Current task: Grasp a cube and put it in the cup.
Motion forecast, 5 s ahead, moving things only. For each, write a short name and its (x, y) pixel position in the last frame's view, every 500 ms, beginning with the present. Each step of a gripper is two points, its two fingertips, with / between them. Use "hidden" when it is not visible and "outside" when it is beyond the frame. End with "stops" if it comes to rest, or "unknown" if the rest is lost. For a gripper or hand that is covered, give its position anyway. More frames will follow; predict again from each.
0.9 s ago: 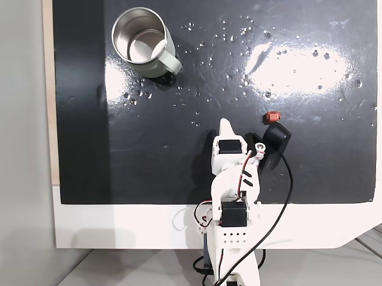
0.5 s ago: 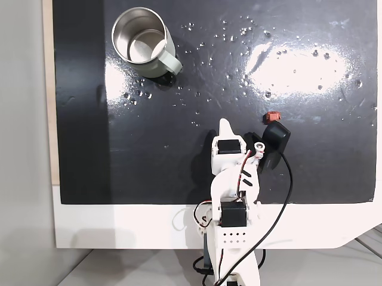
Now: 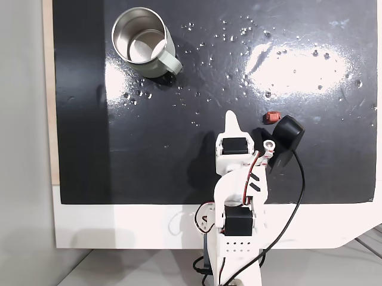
gripper: (233, 111)/(233, 111) (260, 96)/(260, 96) (281, 104)/(281, 104) (276, 118)/(276, 118) (276, 121)/(276, 121) (279, 121)/(279, 121) (277, 116)/(278, 114) (277, 118)/(277, 98) (276, 129)/(276, 110) (274, 130)/(273, 110) (272, 129)/(272, 109)

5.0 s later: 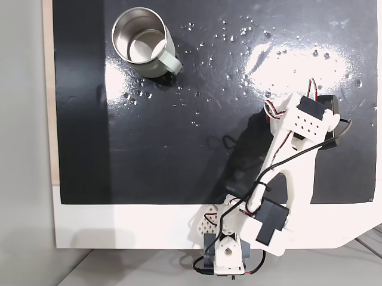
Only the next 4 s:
gripper: (272, 129)/(272, 109) (272, 129)/(272, 123) (269, 128)/(268, 123) (279, 119)/(280, 113) (288, 108)/(290, 102) (253, 59)/(254, 53) (198, 13)/(196, 6) (148, 22)/(145, 17) (135, 35)/(121, 18)

